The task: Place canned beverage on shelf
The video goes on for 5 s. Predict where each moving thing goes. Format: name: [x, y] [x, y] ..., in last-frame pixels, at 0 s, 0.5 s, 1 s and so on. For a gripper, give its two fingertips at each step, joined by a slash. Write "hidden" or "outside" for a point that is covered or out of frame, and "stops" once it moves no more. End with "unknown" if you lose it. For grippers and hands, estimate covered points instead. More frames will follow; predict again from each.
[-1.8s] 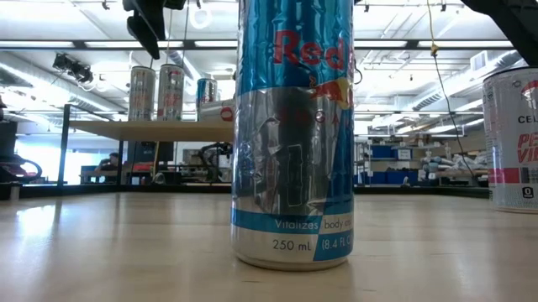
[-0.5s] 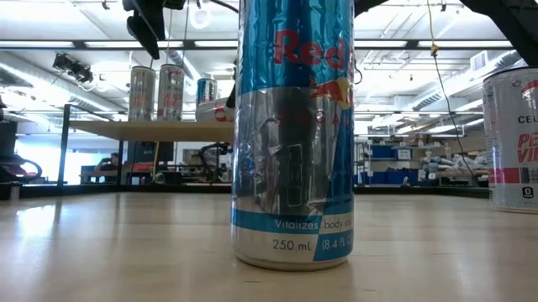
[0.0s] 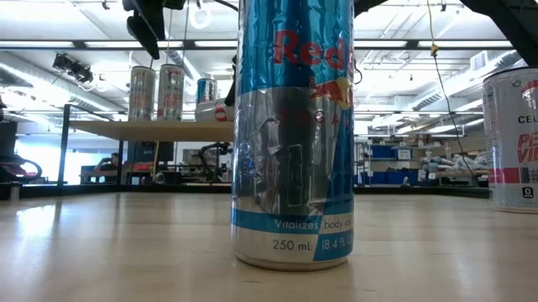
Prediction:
white can with red logo: [224, 109] [225, 109] [224, 109] [226, 106] [228, 104] [235, 108] stops
robot's right gripper: [225, 101]/[242, 106] [227, 103]/[243, 108] [229, 104]/[243, 108] [233, 96]/[246, 100] [234, 91]/[247, 94] [234, 76]/[245, 79] [232, 76]/[242, 79] [245, 79]/[255, 82] [239, 82]/[256, 89] [236, 93]/[255, 100] [235, 105]/[254, 110]

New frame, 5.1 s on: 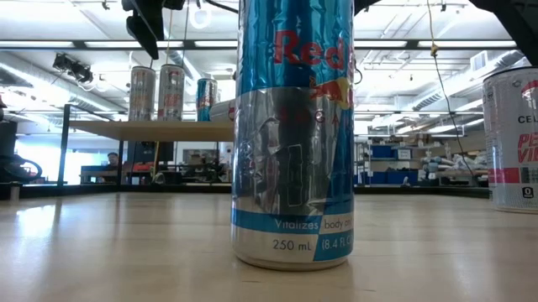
white can with red logo: [235, 109] [236, 107] [240, 90] [247, 75] [244, 64] [243, 61] [245, 65] [244, 66] [242, 68] [241, 70] [243, 74]
robot's left gripper: [156, 59]/[161, 41] [156, 59]/[161, 41] [156, 59]/[161, 41] [166, 57]/[170, 40] [195, 43]/[195, 21] [219, 50]/[213, 29] [222, 59]/[218, 40] [224, 60]/[221, 42] [227, 60]/[224, 40] [228, 58]/[224, 34] [229, 63]/[226, 40]
robot's right gripper: [237, 106]/[255, 110] [242, 109]/[257, 112] [250, 79]/[262, 84] [262, 55]/[271, 65] [263, 39]/[269, 55] [262, 38]/[268, 54] [263, 42]/[269, 56] [254, 39]/[261, 53] [248, 33]/[256, 50] [245, 40]/[254, 56] [244, 42]/[253, 57]

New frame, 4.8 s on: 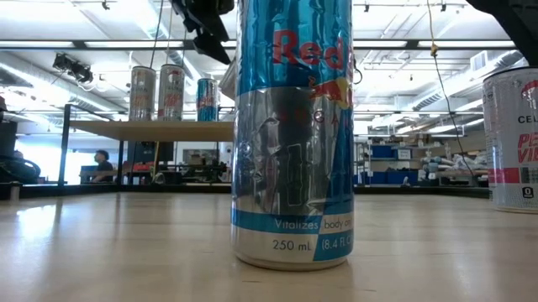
white can with red logo: [241, 70] [244, 78] [248, 87] [249, 83] hidden hidden hidden hidden hidden hidden hidden
robot's left gripper: [228, 62]/[226, 40] [228, 63]/[224, 38] [218, 66]/[215, 43] [213, 54]/[209, 29] [211, 51]/[207, 26] [210, 52]/[205, 26] [209, 52]/[205, 27] [218, 84]/[215, 67] [232, 105]/[230, 94] [237, 111]/[234, 98] [232, 114]/[233, 101]
robot's right gripper: [245, 42]/[254, 57] [238, 53]/[248, 67] [250, 60]/[259, 74] [251, 49]/[260, 64] [255, 48]/[264, 65] [251, 62]/[261, 77] [247, 67]/[258, 82] [252, 62]/[261, 77] stops

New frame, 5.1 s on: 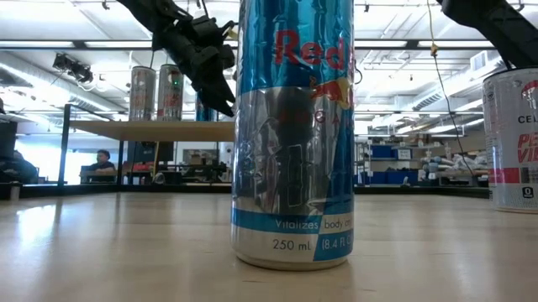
robot's left gripper: [233, 113]/[233, 99] [239, 109]/[237, 96] [239, 108]/[238, 98] [240, 108]/[239, 98] [240, 108]/[239, 98] [239, 109]/[239, 99] [237, 97]/[237, 86] [237, 88]/[233, 75] [230, 81]/[227, 69] [221, 53]/[217, 40] [218, 51]/[214, 38]
robot's right gripper: [251, 61]/[260, 77] [251, 60]/[260, 76] [252, 60]/[261, 77] [251, 60]/[261, 77] [247, 62]/[257, 79] [241, 66]/[252, 82] [241, 68]/[252, 83] [241, 70]/[253, 83] [241, 67]/[252, 83] [241, 67]/[253, 84] [238, 62]/[252, 81]

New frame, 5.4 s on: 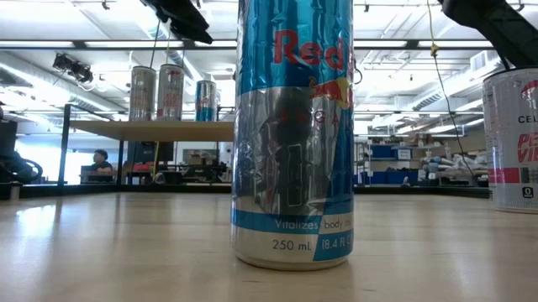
robot's left gripper: [211, 41]/[207, 27] [205, 37]/[209, 29] [207, 35]/[218, 27] [215, 45]/[226, 37] [211, 76]/[222, 71] [207, 88]/[218, 83] [203, 90]/[215, 86] [200, 91]/[208, 89] [196, 92]/[203, 91] [205, 99]/[212, 97] [202, 89]/[209, 87]
robot's right gripper: [236, 38]/[248, 61] [242, 30]/[253, 54] [251, 21]/[261, 44] [253, 24]/[264, 47] [258, 28]/[267, 50] stops

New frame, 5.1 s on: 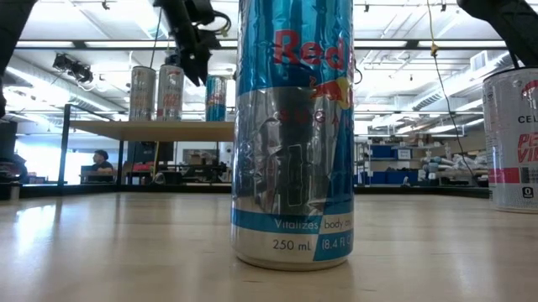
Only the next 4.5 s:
robot's left gripper: [199, 85]/[206, 83] [184, 72]/[191, 70] [178, 73]/[185, 72] [172, 64]/[179, 64] [165, 65]/[172, 64] [171, 66]/[178, 65] [174, 69]/[181, 68] stops

